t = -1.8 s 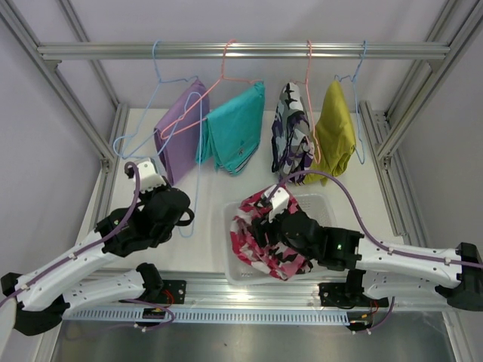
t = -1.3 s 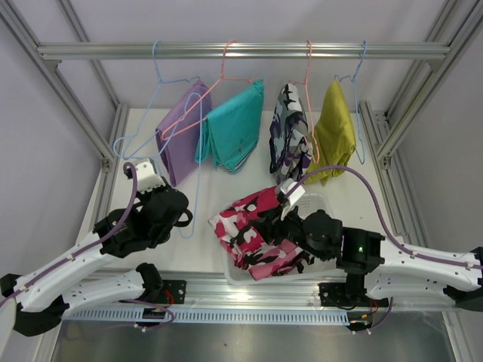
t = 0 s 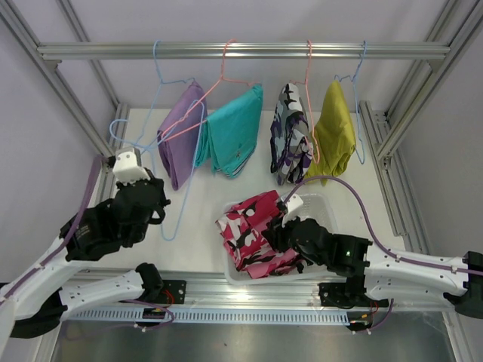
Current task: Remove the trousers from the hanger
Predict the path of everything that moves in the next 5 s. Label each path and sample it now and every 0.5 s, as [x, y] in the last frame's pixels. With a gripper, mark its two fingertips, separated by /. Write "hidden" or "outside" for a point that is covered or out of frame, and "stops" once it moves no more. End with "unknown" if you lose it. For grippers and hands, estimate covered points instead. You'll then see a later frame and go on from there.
light blue wire hanger: [168, 160] [173, 169] [170, 172] [142, 155] [104, 135] [99, 136] [113, 136] [116, 118] [140, 100] [128, 92] [138, 90]
pink wire hanger: [213, 100] [218, 102] [223, 104] stops
left gripper: [152, 170]/[155, 170] [162, 177]/[164, 179] [160, 180]/[162, 184] [130, 169]/[131, 173] [95, 150]/[97, 153] [93, 147]/[95, 150] [105, 149]/[108, 149] [108, 126]/[111, 127] [134, 97]/[137, 98] [121, 87]/[124, 88] [129, 84]/[133, 85]
right gripper: [262, 232]/[274, 249] [265, 235]/[276, 252] [268, 238]/[279, 255] [271, 239]/[283, 256] [273, 239]/[285, 255] [274, 238]/[285, 254] [274, 240]/[285, 255] [272, 242]/[283, 256] [270, 244]/[281, 257] [267, 247]/[278, 259] [267, 248]/[278, 259]

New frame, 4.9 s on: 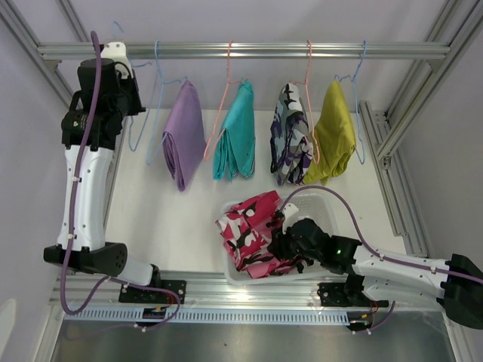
purple trousers: [184, 136] [184, 136] [184, 136] [184, 136] [184, 136] [184, 136] [185, 135] [185, 135] [186, 133] [188, 126] [184, 128]
light blue wire hanger: [137, 89] [140, 100] [135, 103] [139, 102] stops
left gripper: [129, 83]/[133, 84] [130, 93]/[137, 95] [126, 102]/[136, 103] [122, 110]/[133, 112] [127, 120]/[137, 126] [151, 126]/[158, 134] [167, 126]/[172, 132] [165, 122]/[170, 128] [166, 117]/[171, 123] [177, 113]/[181, 119] [184, 115]/[186, 119]
right gripper: [267, 248]/[278, 259] [267, 247]/[278, 259] [266, 248]/[278, 259] [266, 249]/[277, 260] [265, 250]/[277, 261] [259, 240]/[272, 252] [258, 242]/[272, 255] [260, 250]/[273, 262] [259, 251]/[271, 263] stops

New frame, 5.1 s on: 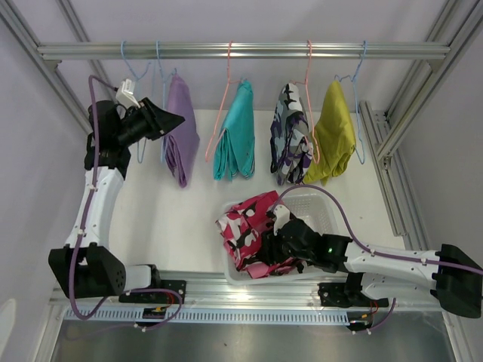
purple trousers: [181, 131] [187, 135] [185, 135] [187, 132] [195, 139] [195, 135] [186, 136] [182, 153] [179, 171] [188, 158] [182, 157]
light blue wire hanger: [167, 102] [169, 103] [168, 103] [169, 102] [177, 103] [176, 94] [162, 102] [152, 123] [163, 135] [163, 131] [162, 129]
left gripper: [183, 117]/[185, 120] [177, 113]/[178, 116] [173, 110]/[175, 113] [172, 110]/[174, 113] [176, 106]/[177, 109] [174, 96]/[175, 99] [161, 106]/[163, 109] [151, 128]/[153, 131] [163, 138]/[166, 140] [162, 135]/[165, 136] [162, 135]/[165, 135]
right gripper: [257, 254]/[269, 265] [256, 255]/[268, 265] [255, 256]/[267, 265] [255, 256]/[267, 265] [254, 258]/[266, 267] [250, 261]/[265, 268] [248, 251]/[265, 261] [238, 225]/[255, 241] [198, 201]/[215, 224] [189, 189]/[203, 219] [184, 176]/[196, 209]

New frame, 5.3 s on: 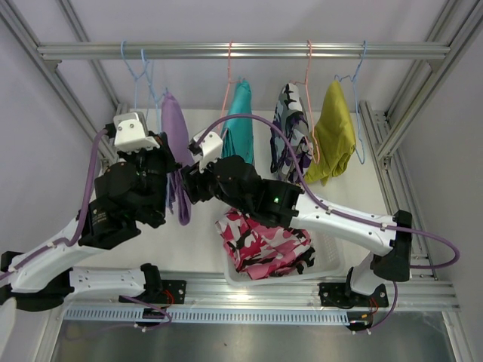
purple trousers: [177, 158] [191, 158] [185, 156] [188, 156] [189, 156] [197, 164] [198, 191] [208, 186] [226, 168] [233, 166] [249, 169]
light blue wire hanger: [161, 129] [167, 129] [170, 129] [173, 130] [176, 133] [178, 139] [183, 149] [188, 153] [190, 157] [197, 157] [203, 162]
pink wire hanger: [229, 104] [229, 103] [229, 101] [229, 102] [229, 103] [229, 103] [229, 103] [233, 103] [239, 103] [241, 103] [244, 102]
left gripper: [162, 134]/[165, 135] [168, 135]/[171, 136] [171, 137]/[174, 138] [173, 139]/[176, 139] [176, 142]/[179, 142] [177, 145]/[180, 145] [179, 148]/[182, 148] [178, 154]/[181, 154] [181, 161]/[184, 162] [188, 163]/[191, 164] [194, 170]/[197, 171]
right gripper: [180, 170]/[192, 202] [183, 160]/[193, 190] [180, 156]/[189, 185] [181, 158]/[187, 182] [184, 163]/[188, 177] [193, 166]/[196, 174] [197, 166]/[200, 172] [215, 161]/[218, 167] [235, 145]/[238, 151] [246, 147]/[249, 153] [276, 144]/[279, 150]

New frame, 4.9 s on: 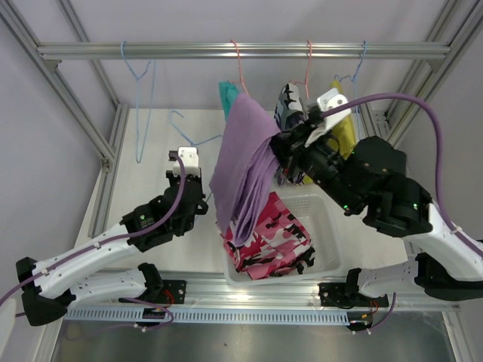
purple trousers: [244, 167] [287, 182] [307, 202] [312, 221] [276, 239] [271, 240] [271, 240] [271, 239] [268, 239] stops
light blue wire hanger: [204, 161] [202, 164] [181, 161] [179, 162] [174, 167] [178, 170] [179, 171] [178, 172] [177, 172] [175, 173] [171, 167]
left gripper: [194, 170]/[197, 170] [192, 172]/[195, 173] [175, 167]/[178, 168] [173, 169]/[176, 170] [167, 174]/[170, 175] [171, 176]/[174, 176] [172, 176]/[175, 177] [170, 177]/[173, 178] [168, 177]/[171, 178] [166, 177]/[169, 178] [161, 174]/[164, 175]
right gripper: [270, 141]/[273, 147] [313, 163]/[315, 170] [345, 192]/[347, 199] [330, 203]/[331, 210] [241, 237]/[245, 242] [228, 246]/[248, 263] [237, 238]/[253, 253] [238, 248]/[251, 261] [253, 234]/[267, 251] [261, 240]/[270, 255] [254, 235]/[266, 250]

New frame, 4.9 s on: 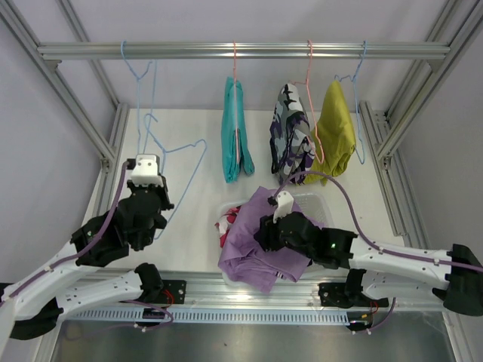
light blue wire hanger: [172, 172] [169, 155] [179, 119] [188, 82] [187, 90] [186, 99] [193, 98] [191, 99] [187, 100] stops
left gripper: [162, 178]/[165, 179] [158, 164]/[161, 165] [170, 126]/[173, 127] [183, 88]/[186, 89] [181, 94]/[187, 95] [179, 100]/[189, 102] [174, 114]/[186, 116] [203, 110]/[213, 114] [239, 101]/[246, 108] [253, 110]/[256, 115] [253, 114]/[255, 118]
right gripper: [254, 236]/[265, 250] [254, 232]/[270, 250] [255, 238]/[271, 254] [256, 243]/[272, 258] [257, 245]/[274, 259] [259, 247]/[275, 259] [258, 249]/[275, 261] [257, 252]/[273, 265] [256, 256]/[271, 269] stops

